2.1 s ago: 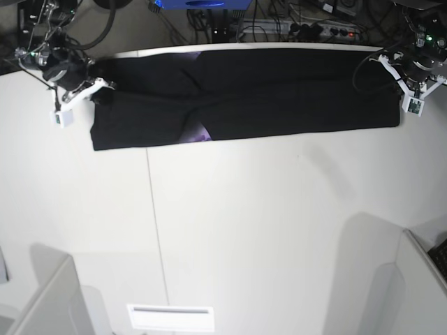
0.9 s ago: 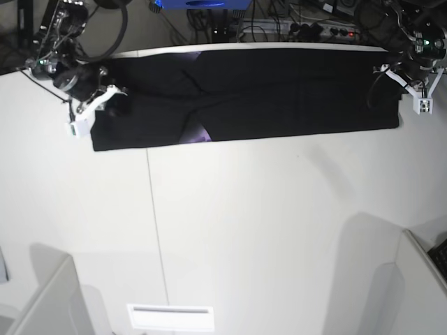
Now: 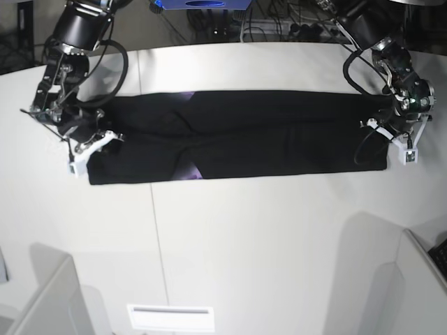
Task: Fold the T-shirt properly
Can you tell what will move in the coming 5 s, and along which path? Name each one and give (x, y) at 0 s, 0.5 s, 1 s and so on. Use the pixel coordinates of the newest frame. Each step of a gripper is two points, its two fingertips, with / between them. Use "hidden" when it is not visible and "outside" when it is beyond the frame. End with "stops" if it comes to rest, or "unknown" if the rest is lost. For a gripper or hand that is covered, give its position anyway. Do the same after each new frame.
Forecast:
black T-shirt with sun print: (235, 135) (235, 135) (235, 135) (235, 135) (237, 136) (246, 136) (252, 135) (238, 136) (226, 136) (219, 137) (213, 137)
robot's left gripper: (385, 142)/(385, 142) (409, 141)/(409, 141) (421, 121)/(398, 132) (393, 135)/(370, 143) (377, 137)/(375, 138) (394, 140)/(392, 141) (395, 142)/(392, 142) (354, 145)/(351, 144) (311, 144)/(308, 144) (280, 148)/(278, 147) (251, 148)/(248, 147)
robot's right gripper: (115, 157)/(115, 157) (117, 169)/(117, 169) (119, 162)/(119, 162) (119, 158)/(119, 158) (119, 157)/(119, 157) (122, 152)/(122, 152) (123, 151)/(123, 151) (104, 150)/(104, 150) (94, 147)/(94, 147) stops

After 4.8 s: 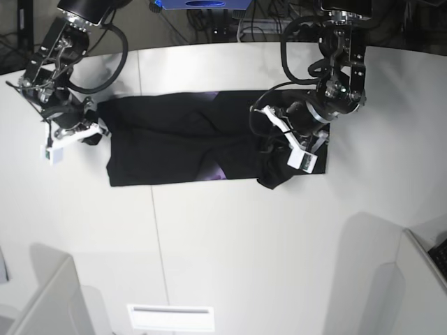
robot's left gripper: (260, 151)/(257, 150) (249, 151)/(246, 150) (249, 152)/(246, 151) (255, 154)/(239, 149) (236, 147)/(212, 136) (267, 167)/(266, 167) (241, 172)/(241, 172) (233, 172)/(233, 172) (250, 136)/(250, 136) (293, 160)/(293, 160) (393, 124)/(393, 124)
robot's right gripper: (94, 147)/(94, 147) (94, 147)/(94, 147) (94, 147)/(94, 147) (94, 147)/(94, 147) (95, 148)/(95, 148) (95, 148)/(95, 148) (95, 149)/(95, 149) (95, 148)/(95, 148) (93, 152)/(93, 152) (93, 155)/(91, 153) (115, 171)/(94, 156)

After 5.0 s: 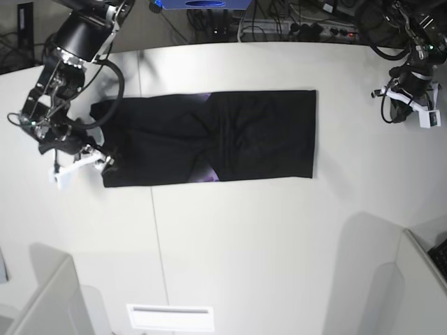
black T-shirt with sun print: (208, 137) (208, 137) (208, 137) (211, 138) (221, 138) (234, 137) (245, 136) (257, 134) (273, 133) stops
robot's left gripper: (393, 124)/(393, 124) (389, 116)/(389, 116) (359, 130)/(359, 130) (329, 144)/(329, 144) (316, 143)/(316, 143) (316, 143)/(316, 143) (316, 142)/(316, 142) (316, 140)/(316, 140) (318, 136)/(318, 136) stops
robot's right gripper: (115, 171)/(94, 156) (115, 165)/(100, 148) (136, 158)/(119, 145) (131, 154)/(124, 150) (146, 155)/(143, 155) (176, 166)/(173, 166) (229, 157)/(226, 158) (262, 163)/(259, 164) (288, 145)/(285, 146) (296, 146)/(293, 147) (302, 138)/(299, 139)

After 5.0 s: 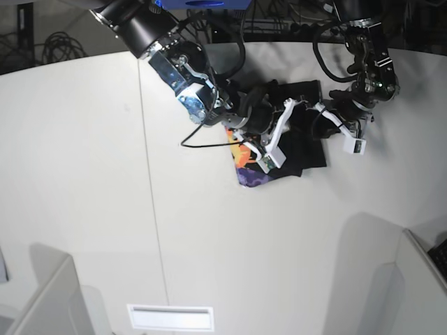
black T-shirt with sun print: (275, 131) (274, 131) (274, 132) (275, 132) (279, 131) stops
robot's left gripper: (317, 136)/(317, 136) (318, 136)/(317, 136) (318, 136)/(318, 136) (372, 115)/(372, 115) (405, 100)/(405, 100) (405, 100)/(405, 100) (402, 111)/(390, 112) (372, 116)/(338, 117) (346, 128)/(316, 128) (329, 128)/(300, 126) (304, 135)/(287, 134)
robot's right gripper: (302, 138)/(299, 139) (303, 141)/(300, 142) (298, 146)/(295, 147) (309, 142)/(283, 149) (337, 132)/(309, 146) (384, 99)/(362, 130) (303, 160)/(303, 160) (272, 164)/(272, 164) (237, 162)/(237, 162) (238, 163)/(238, 163) (209, 164)/(209, 164)

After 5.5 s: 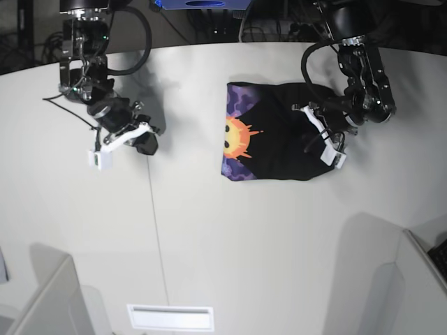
black T-shirt with sun print: (279, 132) (251, 129) (230, 127) (223, 126) (216, 124) (214, 125) (213, 125) (215, 130) (214, 129) (215, 131) (216, 133)
robot's left gripper: (296, 137)/(291, 135) (276, 149)/(272, 144) (221, 144)/(220, 138) (220, 146)/(221, 140) (216, 149)/(216, 142) (214, 147)/(215, 141) (217, 149)/(217, 142) (216, 152)/(217, 145) (213, 151)/(214, 145) (207, 175)/(212, 145) (199, 220)/(197, 187)
robot's right gripper: (148, 156)/(148, 156) (141, 136)/(141, 136) (99, 117)/(99, 117) (101, 113)/(101, 113) (102, 113)/(102, 113) (104, 109)/(104, 109) stops

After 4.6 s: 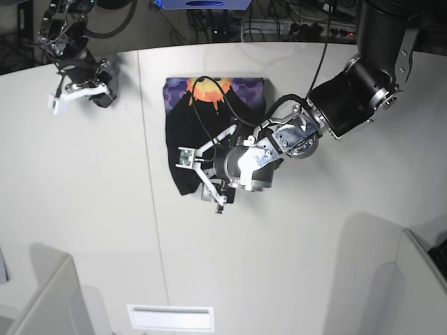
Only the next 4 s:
robot's left gripper: (205, 182)/(209, 151) (202, 215)/(200, 196) (244, 158)/(244, 158) (236, 62)/(236, 62) (254, 1)/(254, 1) outside outside (270, 6)/(270, 6) (270, 10)/(269, 10)
robot's right gripper: (103, 110)/(103, 109) (96, 112)/(96, 112) (89, 97)/(89, 97) (99, 57)/(99, 57) (128, 19)/(128, 19) outside outside (164, 2)/(164, 2) outside

